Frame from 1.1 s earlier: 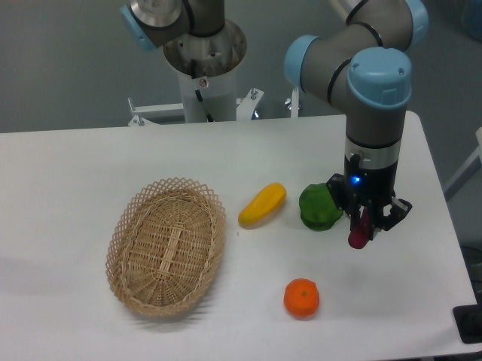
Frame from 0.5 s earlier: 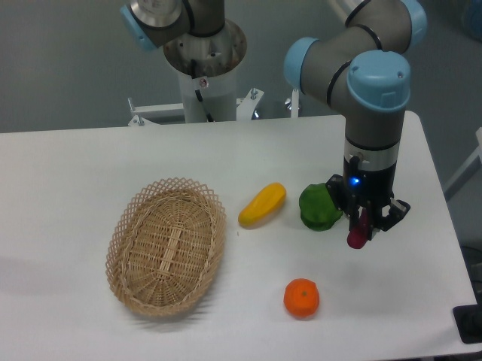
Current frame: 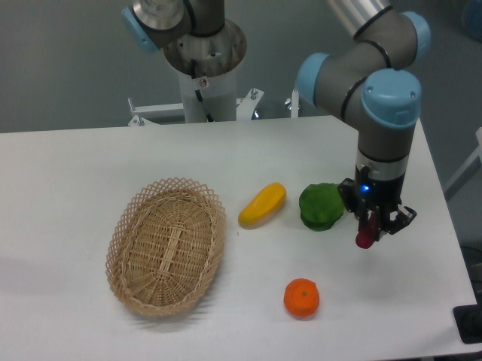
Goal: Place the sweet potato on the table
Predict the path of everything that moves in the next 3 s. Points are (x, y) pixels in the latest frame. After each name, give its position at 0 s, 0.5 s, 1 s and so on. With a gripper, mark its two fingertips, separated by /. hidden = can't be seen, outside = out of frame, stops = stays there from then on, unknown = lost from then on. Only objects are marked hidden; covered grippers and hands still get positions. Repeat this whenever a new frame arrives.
purple sweet potato: (370, 229) (385, 222) (379, 215) (379, 216) (378, 215) stops
gripper: (373, 235)/(365, 230) (391, 230)/(385, 225) (382, 221)/(376, 216) (393, 227)/(366, 208) (409, 225)/(373, 205) (447, 209)/(402, 190) (476, 169)/(433, 144)

